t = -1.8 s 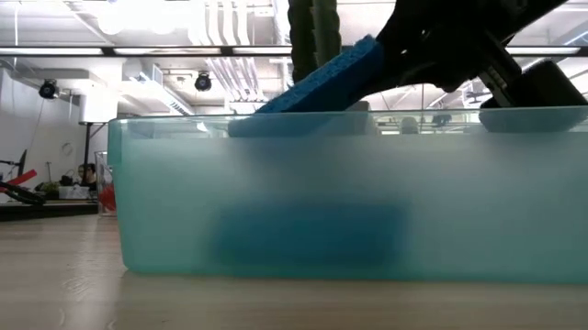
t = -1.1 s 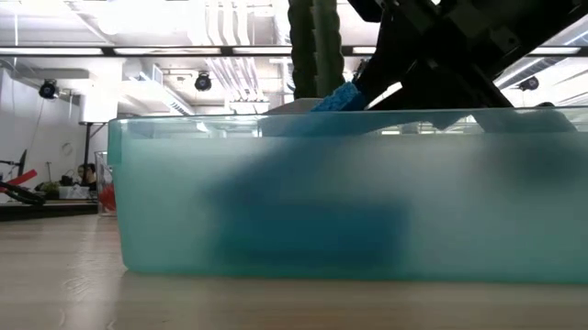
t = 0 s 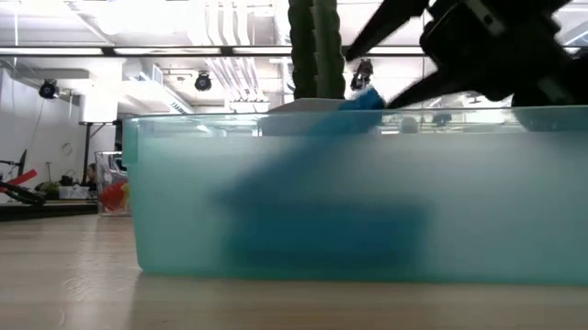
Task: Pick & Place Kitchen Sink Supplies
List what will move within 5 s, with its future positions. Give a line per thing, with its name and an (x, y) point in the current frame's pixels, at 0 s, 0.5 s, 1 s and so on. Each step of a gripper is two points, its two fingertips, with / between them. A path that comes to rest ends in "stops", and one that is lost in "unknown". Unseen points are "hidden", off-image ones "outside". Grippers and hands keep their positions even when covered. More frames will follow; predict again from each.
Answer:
blue sponge: (303, 152) (323, 193) stops
robot's left gripper: outside outside outside outside (228, 74)/(238, 62) (248, 130)/(260, 119) (249, 166)/(259, 160) (246, 193)/(252, 189) (247, 202)/(252, 200) (248, 204)/(249, 204) (258, 175)/(258, 175)
robot's right gripper: (348, 64)/(381, 107) outside/(380, 4) outside outside outside outside outside outside outside outside outside

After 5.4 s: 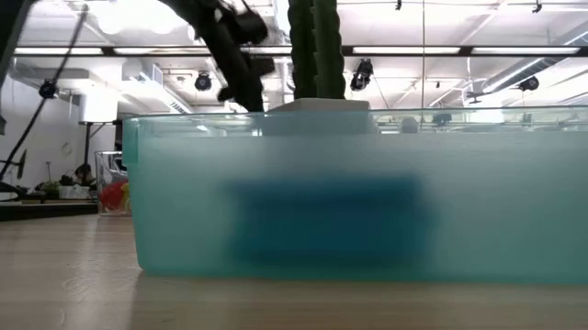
blue sponge: (274, 131) (255, 36) hidden hidden hidden hidden hidden hidden hidden hidden hidden
robot's left gripper: (259, 119)/(259, 119) (242, 34)/(242, 34) outside outside outside outside outside outside outside outside outside

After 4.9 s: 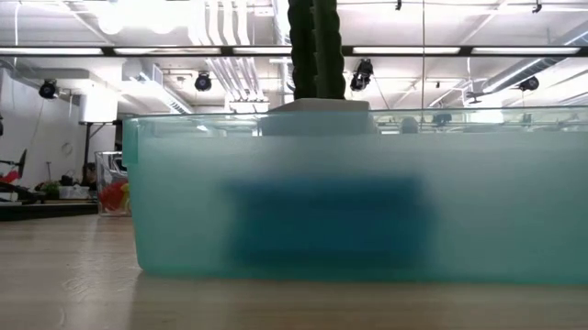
blue sponge: (323, 193) (323, 193) (323, 193) (323, 193) (323, 193) (323, 193) (336, 194) (353, 195) (362, 195) stops
blue sponge: hidden hidden (371, 41) (348, 76) (344, 102) (340, 127) (345, 129) (358, 124) (381, 153) (390, 165) (390, 165)
translucent teal plastic bin: (364, 194) (364, 194) (364, 194) (364, 194) (365, 195) (366, 195) (372, 195) (380, 195) stops
robot's right gripper: outside outside (393, 6)/(394, 8) (346, 61)/(347, 64) (351, 109)/(352, 112) (355, 122)/(360, 130) (351, 80)/(373, 122) (380, 34)/(408, 89) (432, 35)/(459, 78) outside/(428, 16) outside

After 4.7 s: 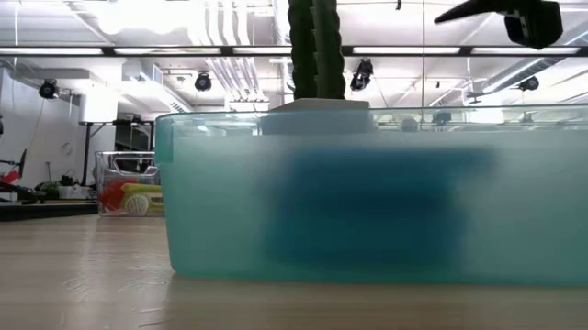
robot's left gripper: outside outside outside (175, 7)/(175, 7) (154, 26)/(154, 26) (151, 56)/(151, 56) (144, 86)/(144, 86) stops
robot's right gripper: outside/(434, 21) outside outside (482, 15)/(482, 15) (498, 25)/(498, 26) (499, 36)/(499, 36) (492, 59)/(492, 59) stops

